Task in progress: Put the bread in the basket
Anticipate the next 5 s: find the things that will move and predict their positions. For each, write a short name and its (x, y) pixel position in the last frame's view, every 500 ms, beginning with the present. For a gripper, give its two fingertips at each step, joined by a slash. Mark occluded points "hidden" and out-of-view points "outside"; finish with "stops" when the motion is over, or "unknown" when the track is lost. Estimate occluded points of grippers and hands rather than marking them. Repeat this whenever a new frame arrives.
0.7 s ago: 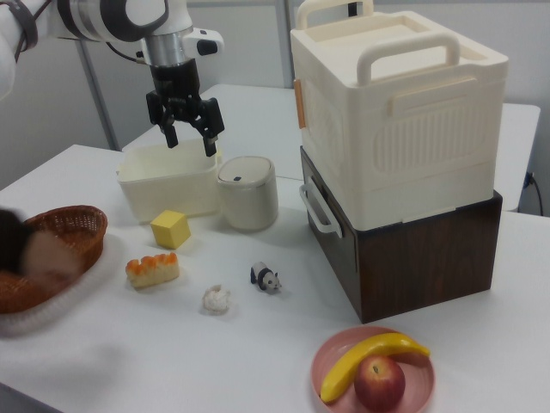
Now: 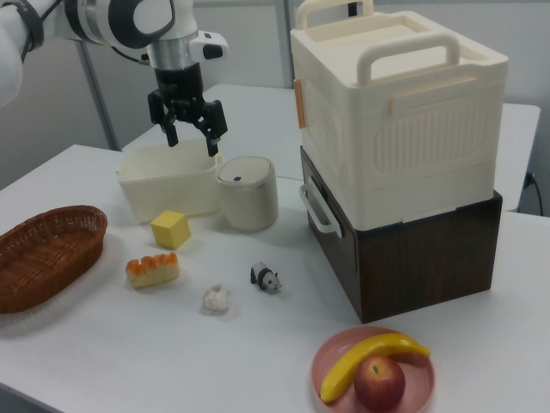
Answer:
bread loaf: (152, 270) (152, 270) (152, 270) (152, 270) (152, 270) (152, 269) (151, 267) (117, 236) (73, 196) (67, 219) (64, 231)
gripper: (213, 153)/(177, 145) (217, 161)/(180, 153) (214, 168)/(178, 161) (215, 185)/(178, 179) (162, 216)/(127, 210) (151, 250)/(133, 235) (159, 276)/(147, 260) (138, 261)/(134, 256) (71, 202)/(68, 200) (52, 206)/(39, 197) (57, 202)/(35, 193)

